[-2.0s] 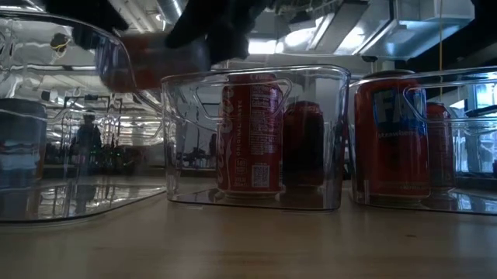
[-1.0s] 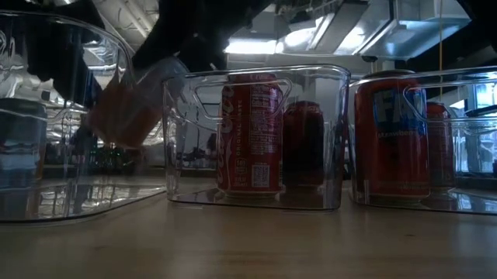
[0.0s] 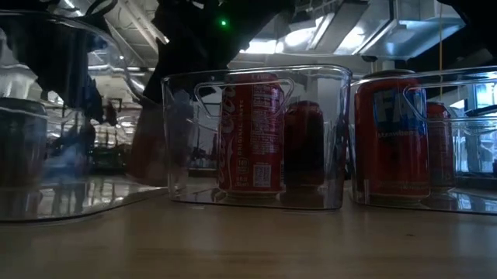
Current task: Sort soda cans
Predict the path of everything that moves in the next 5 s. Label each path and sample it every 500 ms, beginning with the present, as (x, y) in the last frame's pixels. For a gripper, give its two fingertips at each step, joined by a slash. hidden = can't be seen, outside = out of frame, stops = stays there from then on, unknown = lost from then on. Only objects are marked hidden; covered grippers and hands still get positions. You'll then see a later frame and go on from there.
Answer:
grey and red can: (158, 137) (158, 138) (148, 136) (144, 135) stops
robot's left gripper: (118, 124)/(115, 116) (121, 114)/(117, 104) (119, 113)/(114, 102) (108, 111)/(97, 97) (114, 99)/(99, 86) (119, 89)/(104, 74) stops
robot's right gripper: (149, 104)/(168, 109) (146, 105)/(169, 111) (143, 72)/(166, 84) (193, 9)/(209, 38) (295, 3)/(306, 37) outside/(335, 11) outside/(454, 30) outside outside outside outside

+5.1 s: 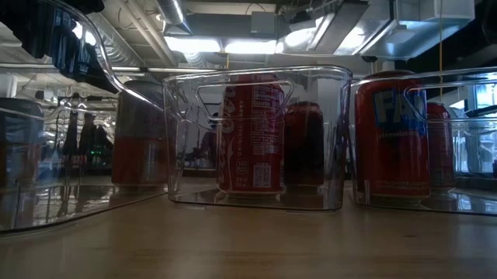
grey and orange can: hidden hidden hidden hidden hidden hidden (447, 3) (334, 10) (198, 19) (159, 26) (151, 33)
robot's left gripper: (119, 89)/(105, 72) (119, 89)/(105, 72) (119, 89)/(105, 72) (119, 89)/(105, 72) (119, 89)/(105, 72) (118, 90)/(104, 73) (118, 90)/(104, 72) (129, 31)/outside (129, 18)/outside (135, 11)/outside (124, 37)/(117, 24)
robot's right gripper: outside outside outside outside outside outside outside outside (203, 14)/(220, 45) (173, 12)/(194, 41) (165, 9)/(187, 37)

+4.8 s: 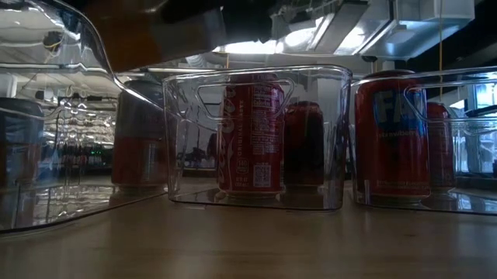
grey and orange can: (155, 33) (145, 33) (134, 28) (123, 23) (113, 74) (122, 115) (120, 123) (110, 125) stops
clear bin with handle slot: (258, 138) (258, 138) (258, 138) (258, 138) (258, 138) (262, 138) (265, 138) (265, 138) (265, 138) (266, 138) (272, 137)
red Coca-Cola can: (252, 135) (252, 135) (252, 135) (252, 135) (252, 135) (254, 135) (256, 135) (256, 135) (256, 135) (257, 135) (263, 134)
clear bin with handle slot: (436, 141) (436, 141) (436, 141) (436, 141) (436, 141) (439, 141) (441, 141) (441, 141) (441, 141) (442, 141) (447, 141)
strawberry Fanta can: (392, 137) (392, 137) (392, 137) (392, 137) (392, 137) (395, 137) (397, 137) (397, 137) (397, 137) (398, 137) (404, 137)
robot's left gripper: (131, 25)/(125, 8) (110, 44)/(103, 32) (97, 49)/(88, 37) (83, 54)/(72, 42) (71, 25)/(61, 11) (72, 28)/(63, 15) (72, 28)/(63, 15) (74, 28)/(63, 15) (92, 34)/(79, 18) (149, 17)/(141, 2) (143, 56)/(134, 38)
robot's right gripper: (169, 16)/(190, 42) outside/(173, 29) outside/(151, 12) outside/(145, 2) (100, 18)/(132, 47) (107, 86)/(140, 98) (104, 87)/(144, 101) (138, 14)/(167, 47) outside/(213, 38) (292, 60)/(283, 88) (343, 41)/(330, 78)

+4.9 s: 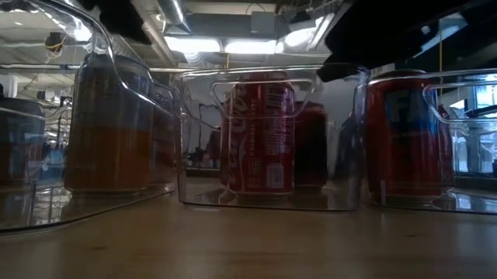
grey and orange can: (16, 144) (16, 144) (16, 144) (16, 144) (16, 144) (21, 136) (39, 91) (42, 51) (56, 66) (75, 105) (87, 129)
robot's left gripper: (154, 42)/(147, 23) (95, 74)/(86, 59) (50, 84)/(33, 78) (17, 112)/outside (27, 125)/outside (29, 124)/(3, 124) (45, 84)/(28, 76) (50, 42)/(24, 10) (75, 60)/(45, 33) (102, 80)/(76, 67) (107, 103)/(81, 96)
robot's right gripper: (335, 48)/(324, 80) (333, 42)/(327, 77) (318, 46)/(320, 77) (313, 38)/(317, 73) (312, 37)/(316, 72) (309, 30)/(312, 66) stops

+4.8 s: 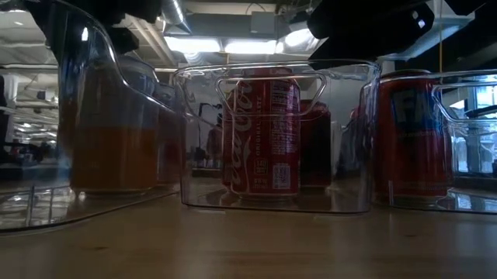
robot's left gripper: (107, 91)/(81, 80) (102, 118)/(76, 112) (102, 100)/(68, 90) (68, 28)/outside (28, 4)/outside outside outside outside outside outside outside
robot's right gripper: (309, 29)/(311, 65) (309, 30)/(311, 65) (310, 30)/(311, 65) (310, 30)/(311, 65) (310, 30)/(311, 65) (311, 30)/(311, 66) (311, 30)/(311, 65) (308, 11)/(307, 60) (310, 7)/(307, 60) outside/(301, 58) outside/(299, 57)

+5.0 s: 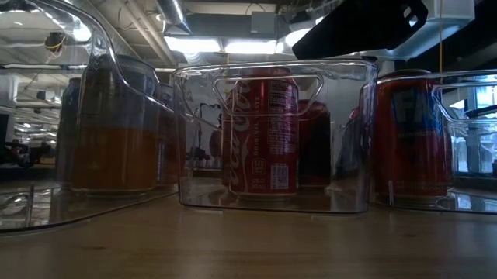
grey and dark red can: hidden hidden hidden (33, 14) (40, 47) (43, 91) (46, 117) (46, 123) stops
robot's left gripper: outside outside outside outside (67, 31)/outside (74, 86)/(34, 67) (79, 101)/(39, 87) (82, 98)/(31, 78) (84, 28)/outside outside outside
robot's right gripper: outside/(299, 57) outside/(296, 51) outside/(284, 9) outside/(283, 9) outside/(283, 8) outside/(283, 8) outside/(283, 10) stops

